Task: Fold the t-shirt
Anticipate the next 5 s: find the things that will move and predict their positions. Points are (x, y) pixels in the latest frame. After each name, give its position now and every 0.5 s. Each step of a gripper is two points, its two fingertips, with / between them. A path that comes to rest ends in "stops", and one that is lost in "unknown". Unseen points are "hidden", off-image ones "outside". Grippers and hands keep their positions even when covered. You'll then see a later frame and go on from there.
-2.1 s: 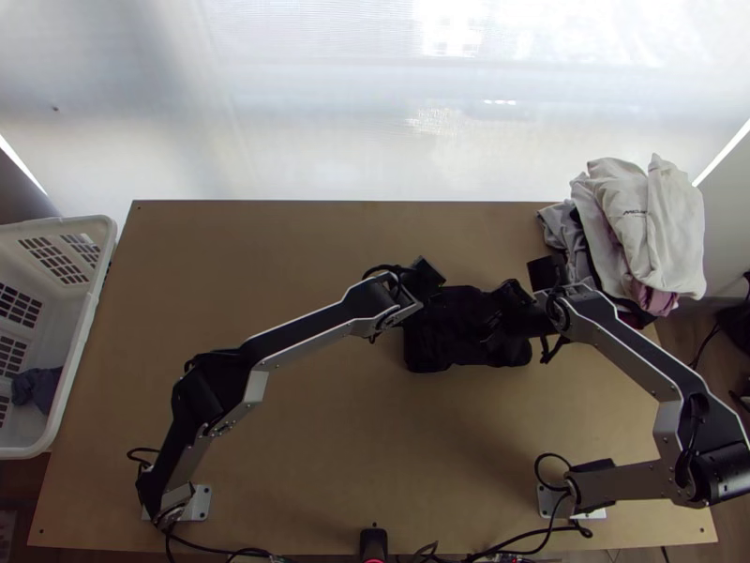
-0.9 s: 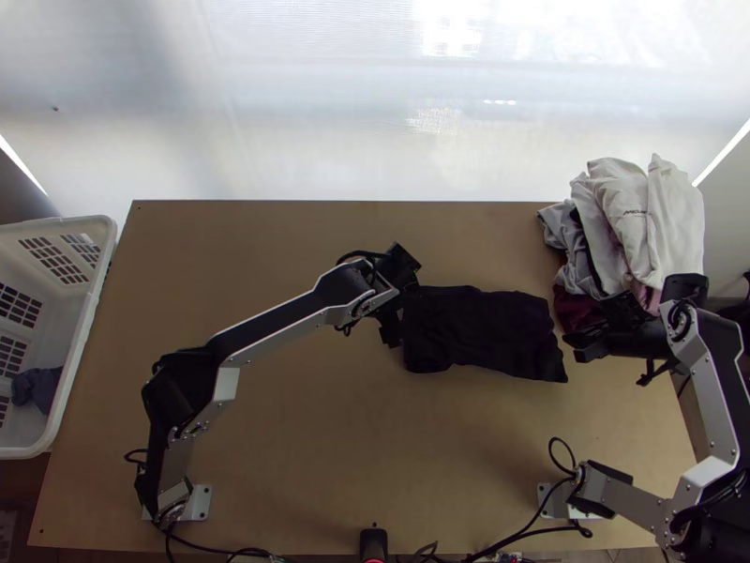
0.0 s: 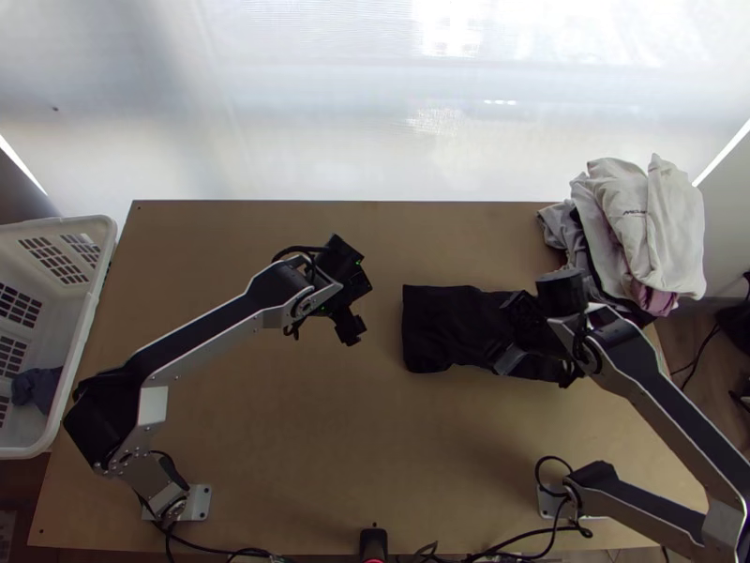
black t-shirt: (480, 332) (480, 332) (480, 332) (480, 332) (481, 332) (483, 333) (478, 333) (486, 336) (480, 357) (473, 373) (472, 374)
robot's left gripper: (338, 284)/(356, 321) (310, 282)/(330, 318) (295, 279)/(316, 315) (293, 275)/(313, 311) (293, 274)/(313, 310) (288, 275)/(308, 312) (280, 276)/(299, 314) (275, 277)/(293, 315) (288, 285)/(303, 323) (303, 294)/(315, 333) (332, 319)/(337, 363)
robot's right gripper: (479, 346)/(510, 314) (425, 340)/(458, 310) (392, 334)/(427, 309) (388, 329)/(421, 306) (403, 321)/(434, 296) (415, 328)/(446, 304) (409, 338)/(425, 325) (420, 349)/(422, 347) (428, 401)/(429, 398) (415, 427)/(430, 394) (437, 440)/(458, 398)

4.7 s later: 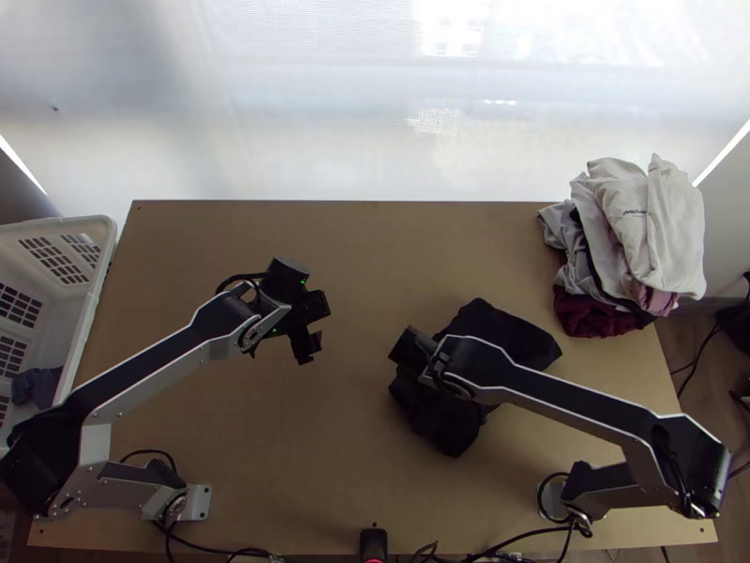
black t-shirt: (472, 374) (472, 374) (472, 373) (476, 364) (483, 346) (488, 331) (493, 322) (505, 313) (519, 316) (560, 305) (608, 290)
robot's left gripper: (307, 295)/(319, 335) (346, 342)/(347, 388) (358, 357)/(357, 403) (339, 332)/(342, 377) (336, 326)/(339, 372) (338, 325)/(341, 370) (330, 319)/(335, 364) (317, 304)/(325, 349) (309, 290)/(320, 336) (301, 281)/(315, 327) (294, 282)/(310, 327)
robot's right gripper: (417, 417)/(438, 378) (447, 457)/(466, 414) (448, 478)/(461, 432) (433, 453)/(449, 411) (456, 418)/(474, 379) (459, 398)/(475, 366) (469, 373)/(470, 370) (494, 328)/(496, 325) (539, 300)/(542, 297) (583, 276)/(587, 273) (645, 265)/(650, 263)

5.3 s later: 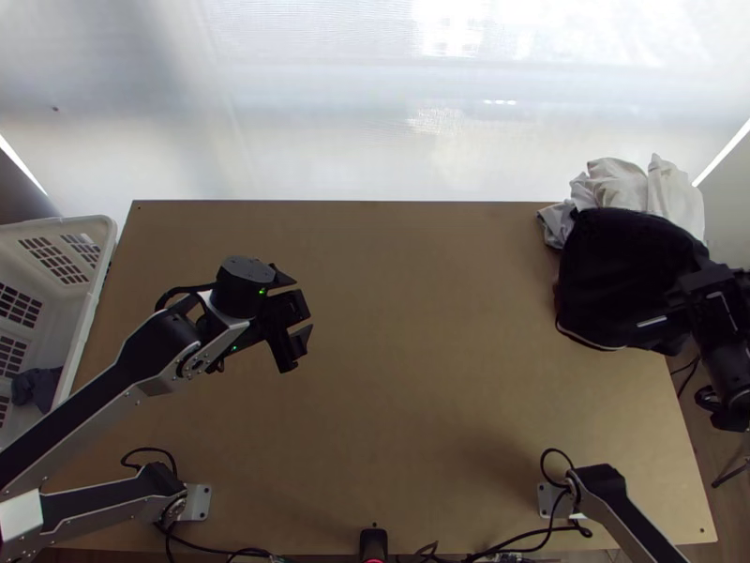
black t-shirt: (633, 279) (674, 259) (688, 249) (694, 235) (692, 222) (684, 208) (673, 205) (662, 206) (662, 208) (656, 212) (645, 220)
robot's left gripper: (293, 282)/(310, 327) (288, 280)/(305, 325) (280, 274)/(299, 318) (277, 269)/(296, 313) (274, 266)/(293, 309) (271, 264)/(291, 307) (263, 263)/(284, 305) (253, 270)/(275, 311) (246, 278)/(270, 318) stops
robot's right gripper: (675, 253)/(680, 251) (728, 233)/(734, 232) outside outside outside (733, 148)/(737, 147) (700, 147)/(704, 146) (678, 150)/(682, 150) (667, 162)/(670, 162) (651, 177)/(657, 177) (621, 202)/(660, 198)

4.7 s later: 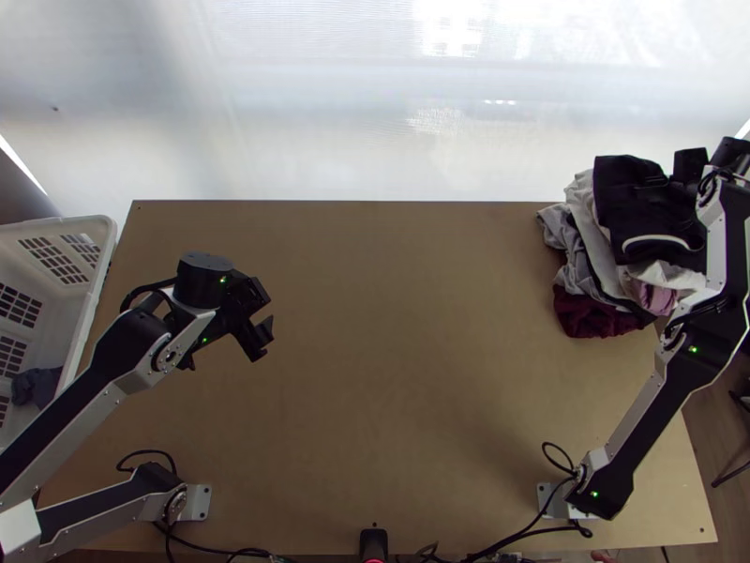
black t-shirt: (653, 213) (640, 224) (644, 228) (651, 226) stops
robot's left gripper: (246, 279)/(270, 319) (247, 278)/(271, 319) (247, 281)/(271, 322) (246, 279)/(271, 321) (244, 279)/(269, 321) (229, 283)/(260, 324) (187, 303)/(229, 337) (168, 327)/(215, 349) (168, 335)/(214, 354) (176, 339)/(220, 356) (173, 342)/(217, 358)
robot's right gripper: (637, 185)/(662, 182) (616, 213)/(655, 209) (625, 221)/(666, 217) (641, 196)/(686, 190) (666, 157)/(719, 150) (666, 168)/(733, 157) (656, 253)/(730, 250) (626, 298)/(692, 299) (603, 330)/(662, 332) (588, 345)/(643, 345) (572, 351)/(625, 346)

